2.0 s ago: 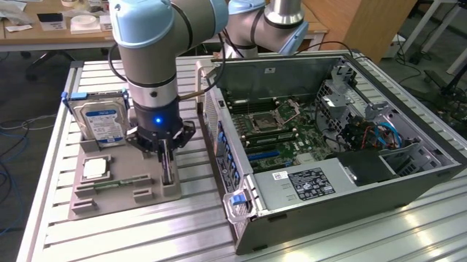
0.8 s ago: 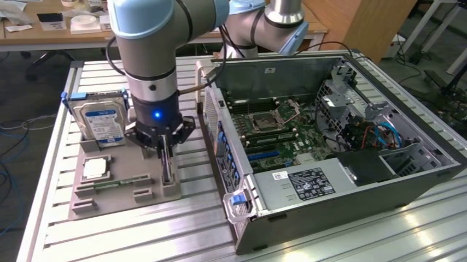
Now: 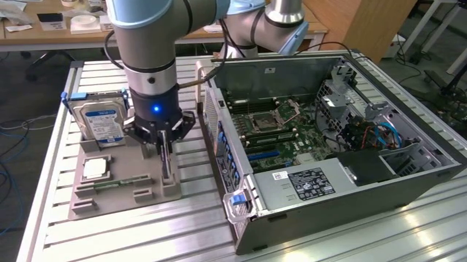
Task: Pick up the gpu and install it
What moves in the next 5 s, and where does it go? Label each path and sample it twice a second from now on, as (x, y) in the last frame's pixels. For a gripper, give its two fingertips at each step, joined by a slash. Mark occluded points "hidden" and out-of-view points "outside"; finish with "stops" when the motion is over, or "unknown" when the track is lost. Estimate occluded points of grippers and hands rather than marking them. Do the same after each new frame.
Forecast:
graphics card: (165, 151) (165, 149) (164, 147) (164, 145) (164, 144) (164, 142) (163, 141) (163, 140) (163, 138) stops
gripper: (168, 150)/(160, 152) (168, 148)/(159, 149) (168, 147)/(159, 148) (168, 145)/(159, 147) (168, 144)/(159, 145) (168, 143)/(158, 144) (167, 142)/(158, 143) (167, 141)/(158, 142) (167, 139)/(158, 140) stops

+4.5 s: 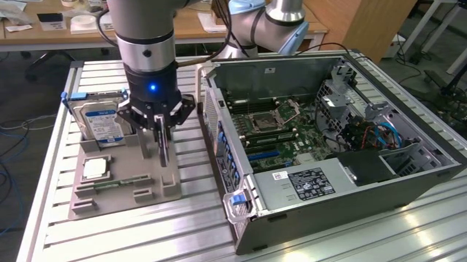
graphics card: (163, 137) (162, 135) (162, 133) (162, 132) (161, 128) (161, 125) (160, 121) (160, 118) (159, 111) (158, 104) (156, 95)
gripper: (167, 138)/(157, 139) (167, 136)/(157, 137) (166, 135)/(157, 136) (166, 133)/(157, 134) (166, 131)/(156, 132) (166, 127)/(156, 129) (165, 124)/(155, 125) (164, 120)/(154, 121) (164, 114)/(153, 115) (163, 107)/(152, 108) (162, 100)/(151, 101)

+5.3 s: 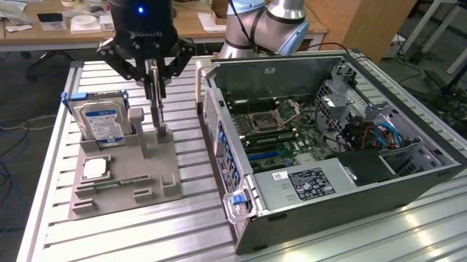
graphics card: (155, 90) (154, 76) (153, 68) (154, 68) (158, 68) (164, 68) (170, 67) (175, 67) (180, 67) (185, 67) (190, 66)
gripper: (161, 95)/(150, 96) (159, 76)/(147, 77) (159, 76)/(147, 77) (160, 76)/(148, 77) (165, 76)/(153, 76) (170, 75)/(158, 76) (175, 75)/(164, 76) (180, 75)/(169, 75) (185, 75)/(173, 75) (189, 74)/(178, 75) (193, 74)/(182, 75)

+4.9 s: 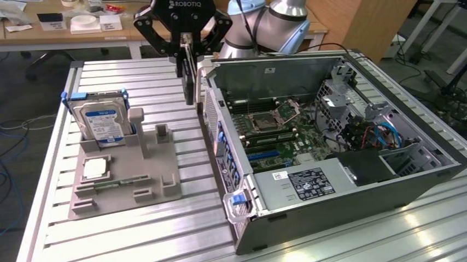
graphics card: (189, 66) (194, 66) (199, 66) (204, 66) (209, 66) (214, 66) (220, 66) (225, 67) (231, 67) (236, 67) (242, 67)
gripper: (192, 74)/(181, 75) (197, 74)/(186, 75) (201, 74)/(190, 75) (206, 74)/(195, 75) (211, 74)/(200, 74) (216, 74)/(205, 74) (220, 73)/(210, 74) (225, 76)/(215, 77) (230, 76)/(220, 77) (237, 76)/(226, 76) (242, 76)/(231, 76)

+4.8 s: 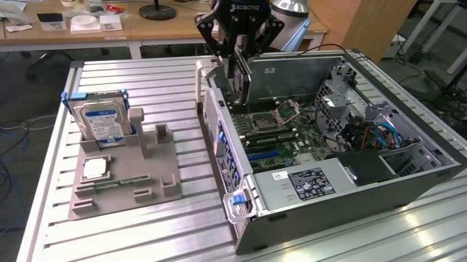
graphics card: (240, 67) (245, 67) (250, 67) (255, 67) (260, 67) (265, 67) (271, 66) (276, 66) (282, 66) (287, 66) (293, 66)
gripper: (240, 76)/(230, 76) (244, 75)/(234, 76) (249, 75)/(239, 76) (253, 75)/(244, 75) (258, 74)/(248, 75) (263, 74)/(253, 75) (269, 74)/(259, 74) (273, 73)/(264, 74) (279, 73)/(269, 74) (284, 73)/(275, 73) (289, 72)/(281, 73)

